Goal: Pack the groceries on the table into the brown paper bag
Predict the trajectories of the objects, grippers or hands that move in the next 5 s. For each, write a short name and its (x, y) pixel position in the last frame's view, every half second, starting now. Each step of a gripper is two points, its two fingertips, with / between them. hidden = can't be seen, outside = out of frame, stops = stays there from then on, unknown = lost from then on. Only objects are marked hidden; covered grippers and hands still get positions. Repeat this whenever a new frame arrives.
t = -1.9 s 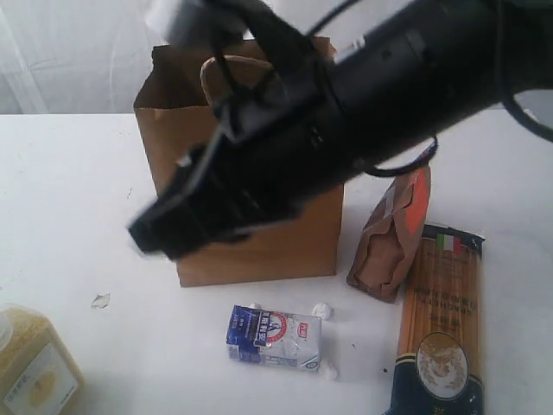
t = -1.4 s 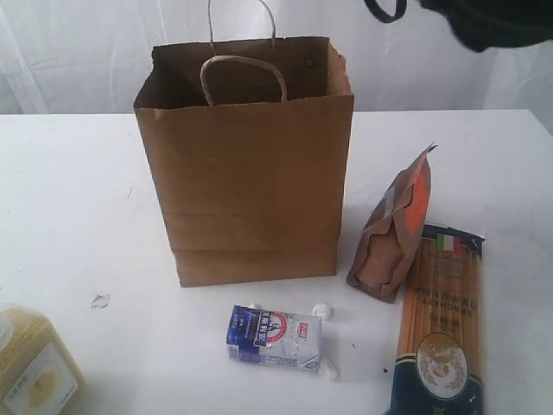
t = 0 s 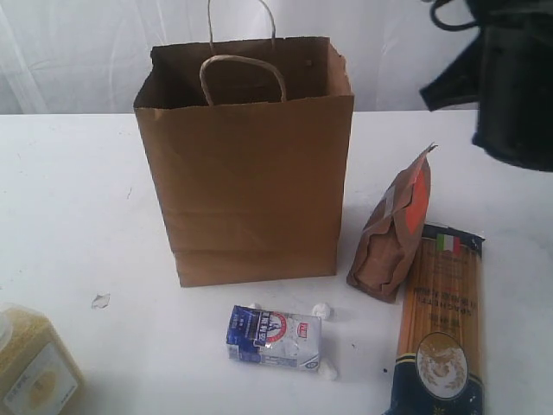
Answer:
blue and white packet: (274, 338) (274, 338) (274, 338) (273, 340) (269, 345) (266, 351) stops
small white candy: (321, 311) (321, 311) (321, 311) (321, 311) hidden hidden hidden hidden (316, 321) hidden (311, 322)
robot's right gripper: (535, 35)/(535, 35) outside (440, 238)/(440, 238) (332, 301)/(332, 300) (299, 334)/(299, 334) (284, 302)/(296, 292) (288, 310)/(321, 295) (302, 320)/(318, 311) (311, 283)/(314, 281) (298, 327)/(326, 311) (312, 315)/(313, 315)

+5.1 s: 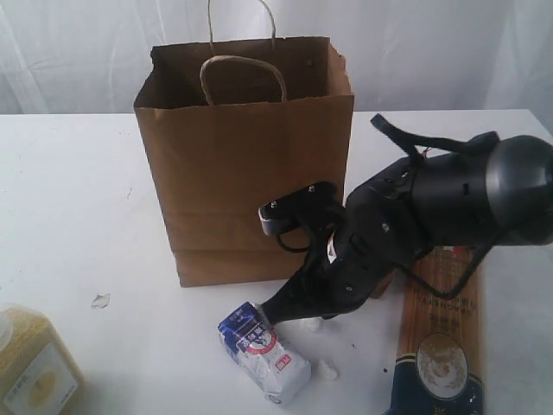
small white candy: (311, 322) (311, 322) hidden hidden (141, 7) hidden hidden hidden hidden hidden hidden
robot's right gripper: (312, 308)/(313, 308) (302, 316)/(322, 304) (297, 327)/(317, 316) (316, 332)/(322, 328) (219, 246)/(226, 243) (201, 40)/(218, 37) (300, 74)/(319, 61) (448, 121)/(449, 120) (533, 225)/(534, 225) (451, 254)/(451, 254) (349, 309)/(349, 309)

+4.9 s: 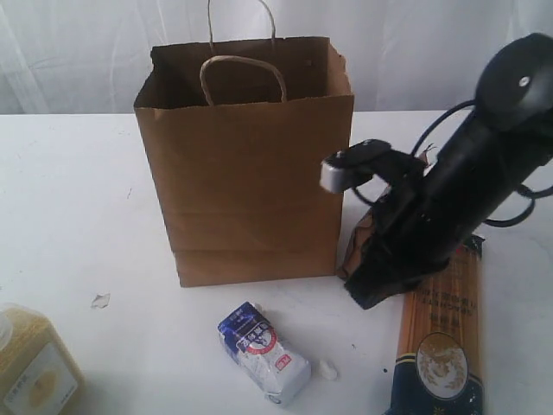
small white candy: (327, 370) (327, 370) hidden hidden hidden (90, 101) (158, 96) (199, 93) hidden hidden hidden
robot's right gripper: (361, 299)/(361, 299) (343, 365)/(355, 348) (324, 378)/(340, 357) (327, 376)/(333, 365) (369, 408)/(370, 405) outside outside (192, 21)/(215, 16) outside outside outside

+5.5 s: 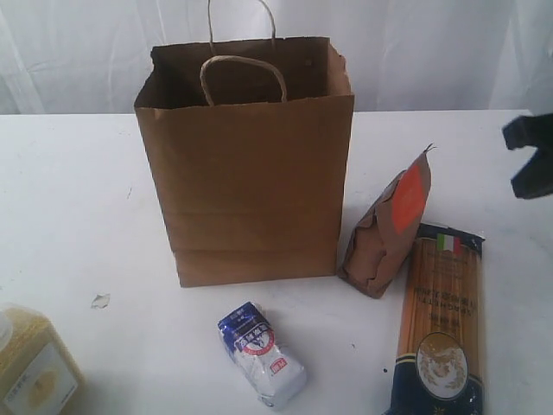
brown pouch with orange label: (389, 229) (389, 229) (389, 229) (395, 201) (402, 173) (425, 54) (402, 45) (367, 63) (333, 80) stops
brown paper bag: (247, 161) (247, 161) (247, 161) (247, 161) (247, 161) (247, 161) (253, 161) (260, 160) (268, 160) stops
robot's right gripper: (519, 191)/(519, 191) (427, 114)/(439, 115) (387, 121)/(433, 139) (352, 171)/(397, 193) (416, 142)/(417, 142) outside outside outside outside outside outside

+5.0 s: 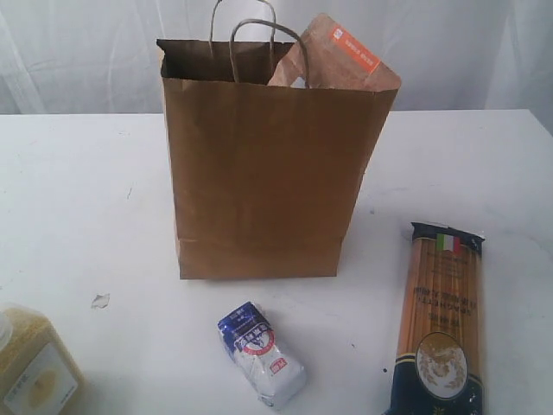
robot's left gripper: outside outside outside outside outside outside outside outside outside outside outside/(26, 289)
robot's right gripper: outside outside (523, 249)/(523, 249) (496, 280)/(505, 281) (315, 330)/(316, 329) (271, 348)/(302, 325) (423, 244)/(424, 244) (460, 329)/(460, 329) (456, 310)/(456, 310) (451, 316)/(451, 316) (449, 306)/(449, 306)

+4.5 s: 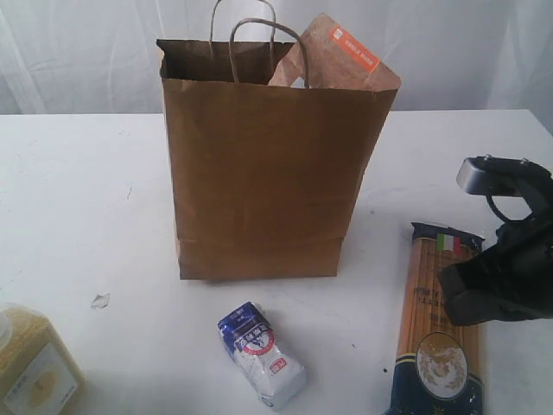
jar of yellow grain: (33, 367) (33, 367) (33, 367) (33, 367) (33, 365) (32, 354) (36, 249) (48, 2) (103, 21) (159, 40) (206, 55)
robot's left gripper: outside outside/(26, 289) outside/(33, 307) outside/(25, 332) outside/(36, 377) outside/(22, 370) outside/(34, 282) outside outside outside (195, 36)/(201, 52)
robot's right gripper: (451, 316)/(451, 316) (449, 306)/(449, 306) (450, 285)/(450, 285) (446, 253)/(446, 253) (454, 212)/(454, 212) (450, 219)/(450, 219) (450, 219)/(450, 219) (448, 223)/(448, 223) (442, 234)/(442, 234) (440, 238)/(441, 238) (437, 236)/(437, 236)

